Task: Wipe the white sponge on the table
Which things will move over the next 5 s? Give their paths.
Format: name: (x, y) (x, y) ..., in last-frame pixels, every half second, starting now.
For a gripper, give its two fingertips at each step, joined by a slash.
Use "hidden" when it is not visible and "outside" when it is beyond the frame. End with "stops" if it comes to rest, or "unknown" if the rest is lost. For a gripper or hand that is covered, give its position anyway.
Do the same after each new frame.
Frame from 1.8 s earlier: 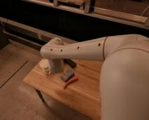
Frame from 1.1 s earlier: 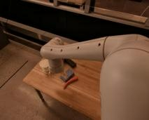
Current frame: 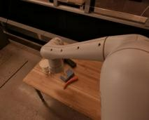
blue-grey sponge: (67, 76) (67, 76) (67, 76) (67, 76) (67, 76) (67, 76) (67, 76) (67, 75) (66, 75) (64, 74) (62, 74)
robot's right gripper: (51, 79)/(66, 77) (53, 76)/(67, 76) (55, 74)/(68, 75) (58, 70)/(71, 72) (60, 70)/(72, 73) (60, 71)/(72, 74) (61, 72)/(72, 75) (60, 73)/(72, 76) (63, 74)/(69, 75) (65, 73)/(66, 73) (63, 72)/(64, 72)

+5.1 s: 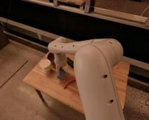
blue-grey sponge: (61, 74) (57, 75) (57, 75) (61, 74) (64, 73) (63, 72) (56, 73) (54, 75) (58, 79) (64, 81) (68, 81)
white paper cup: (46, 67) (46, 67) (46, 67) (46, 67) (46, 67) (46, 67) (44, 67) (43, 67) (43, 68) stops
red chili pepper: (71, 82) (71, 82) (71, 82) (71, 82) (71, 82) (71, 82) hidden (71, 82) (71, 82) (72, 83) (74, 85)
robot's right gripper: (62, 72)/(63, 72) (58, 73)/(59, 73) (58, 72)/(59, 72) (66, 69)/(67, 70) (68, 71)/(69, 71) (62, 70)/(62, 70) (55, 71)/(56, 71) (52, 75)/(53, 75) (59, 79)/(60, 79) (67, 80)/(68, 80) (72, 77)/(73, 77)

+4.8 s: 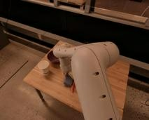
blue-grey sponge: (68, 81) hidden hidden hidden hidden hidden (52, 75) (52, 78) (54, 81) (58, 83) (62, 85)
white paper cup: (44, 68) (44, 68) (44, 68) (44, 68) (43, 69) (40, 70) (38, 71) (37, 72) stops
robot's right gripper: (70, 78)/(71, 78) (74, 73)/(75, 73) (71, 69)/(72, 69) (65, 69)/(66, 69) (60, 69)/(60, 68) (55, 71)/(56, 71) (50, 75)/(51, 75) (50, 78)/(51, 78) (55, 81)/(56, 81) (59, 84)/(59, 84) (62, 86)/(63, 86)

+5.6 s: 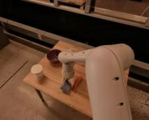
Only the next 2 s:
blue-grey sponge: (66, 87) (72, 84) (73, 80) (73, 76) hidden
red chili pepper: (77, 83) (81, 83) hidden hidden hidden
robot's right gripper: (70, 85)/(70, 85) (74, 82)/(75, 83) (75, 77)/(75, 77) (73, 73)/(74, 73) (63, 70)/(64, 70)

